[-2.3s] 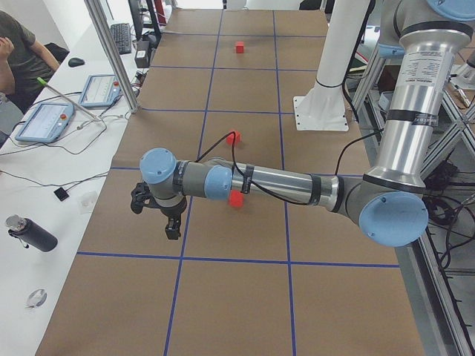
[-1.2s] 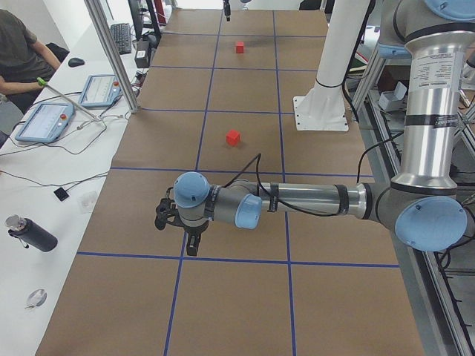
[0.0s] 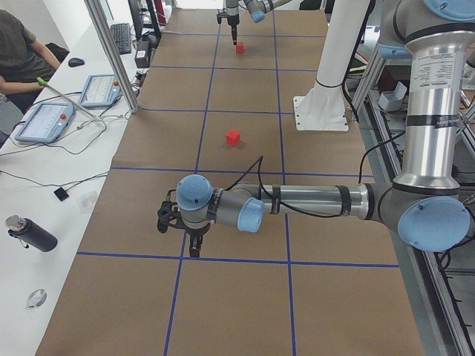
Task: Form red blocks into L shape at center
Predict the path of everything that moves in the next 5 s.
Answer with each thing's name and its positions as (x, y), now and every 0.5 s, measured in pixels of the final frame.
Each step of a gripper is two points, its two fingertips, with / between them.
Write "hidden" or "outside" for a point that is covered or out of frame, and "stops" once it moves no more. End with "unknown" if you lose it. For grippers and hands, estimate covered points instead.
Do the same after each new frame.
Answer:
red block: (240, 47) (240, 48) (240, 48) (238, 55) (233, 66) (228, 86) (230, 95) (232, 103) (234, 109) stops
robot's right gripper: (236, 45)/(236, 39) (237, 47)/(237, 40) (239, 49)/(239, 43) (238, 49)/(238, 45) (230, 60)/(230, 56) (226, 87)/(228, 83) (228, 103)/(230, 99) (231, 108)/(233, 104) stops

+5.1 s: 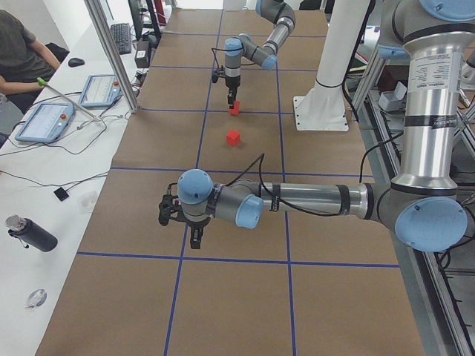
robot's left gripper: (197, 242)/(201, 217) (197, 242)/(201, 217) (197, 240)/(200, 215) (199, 206)/(199, 183) (210, 164)/(206, 145) (228, 144)/(218, 129) (239, 138)/(226, 128) (244, 138)/(231, 129) (243, 137)/(230, 128) (241, 140)/(227, 131) (238, 143)/(226, 135)
robot's right gripper: (232, 109)/(234, 104) (232, 109)/(234, 103) (231, 108)/(234, 99) (224, 85)/(227, 77) (223, 63)/(224, 56) (225, 59)/(225, 52) (227, 58)/(228, 51) stops

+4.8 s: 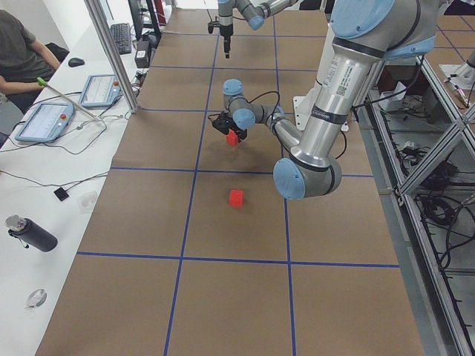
red block: (233, 137) (231, 136) (228, 121) (224, 104) (222, 104) (221, 104) (223, 105) stops
robot's left gripper: (239, 142)/(226, 133) (234, 141)/(226, 136) (228, 123)/(223, 116) (218, 104)/(218, 97) (212, 103)/(213, 98) (217, 107)/(219, 101) (220, 108)/(221, 102) stops

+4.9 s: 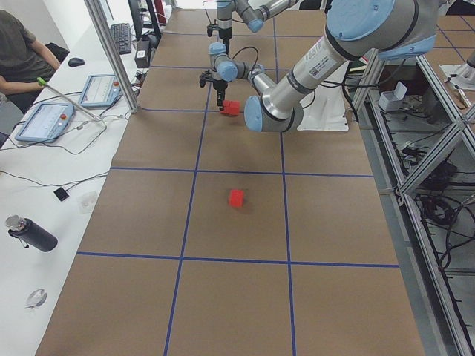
robot's left gripper: (221, 110)/(223, 104) (221, 110)/(222, 105) (221, 111)/(222, 105) (221, 112)/(222, 106) (221, 112)/(223, 106) (222, 112)/(223, 106) (222, 112)/(223, 106) (222, 112)/(223, 106) (222, 113)/(224, 105) (219, 107)/(220, 96) (217, 129)/(220, 116)

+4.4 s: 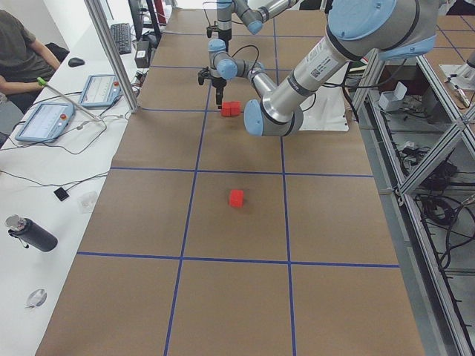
robot's left gripper: (220, 109)/(221, 98) (218, 120)/(220, 108) (215, 167)/(219, 151) (223, 192)/(227, 176) (226, 203)/(230, 186) (226, 206)/(230, 188) (226, 206)/(230, 189) (228, 205)/(232, 188) (229, 204)/(232, 188) (230, 203)/(233, 189) (232, 201)/(234, 190)

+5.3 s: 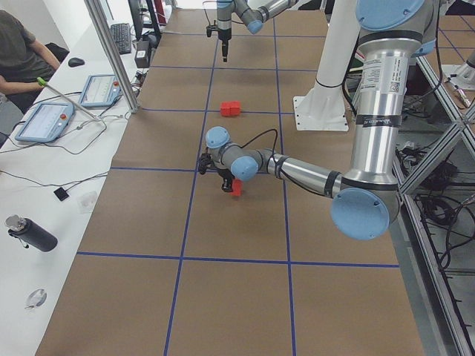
red block: (235, 187) (226, 160) (224, 141) (225, 125) (224, 120) (223, 118) stops
robot's left gripper: (230, 188)/(232, 178) (221, 157)/(218, 148) (226, 137)/(218, 133) (231, 124)/(221, 122) (228, 118)/(218, 117) stops

